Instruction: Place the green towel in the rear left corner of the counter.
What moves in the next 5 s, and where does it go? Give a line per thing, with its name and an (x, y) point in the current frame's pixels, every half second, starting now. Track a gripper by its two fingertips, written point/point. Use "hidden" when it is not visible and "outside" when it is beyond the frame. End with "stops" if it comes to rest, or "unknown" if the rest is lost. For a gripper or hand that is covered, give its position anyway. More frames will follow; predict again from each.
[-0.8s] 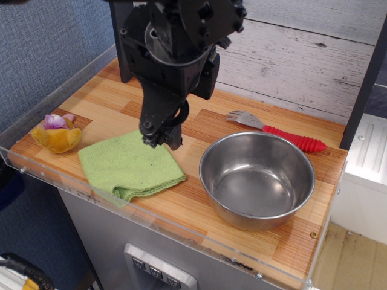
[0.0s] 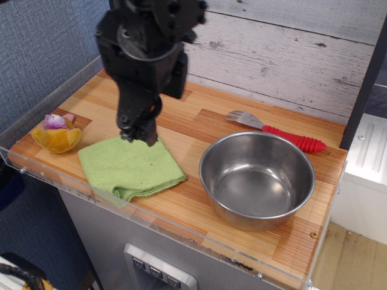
green towel: (130, 166) (130, 166) (130, 166) (130, 166) (131, 166) (132, 162) (134, 144) (136, 126) (137, 111) (137, 105) (137, 105)
black robot gripper: (131, 141)/(151, 145) (144, 156)/(156, 155) (139, 158)/(146, 154) (137, 166)/(140, 160) (145, 177)/(148, 170) (154, 180)/(156, 173) (157, 160)/(157, 154) (158, 140)/(158, 134) (158, 124)/(158, 118) (158, 118)/(158, 112) (162, 105)/(162, 100)

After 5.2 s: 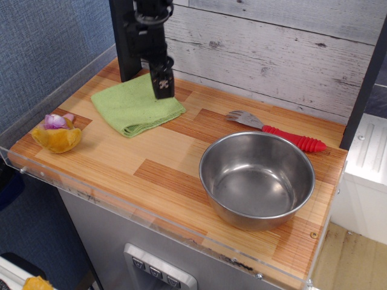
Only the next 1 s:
black robot gripper: (164, 98)/(164, 94) (172, 60)/(172, 56) (174, 42)/(174, 38)

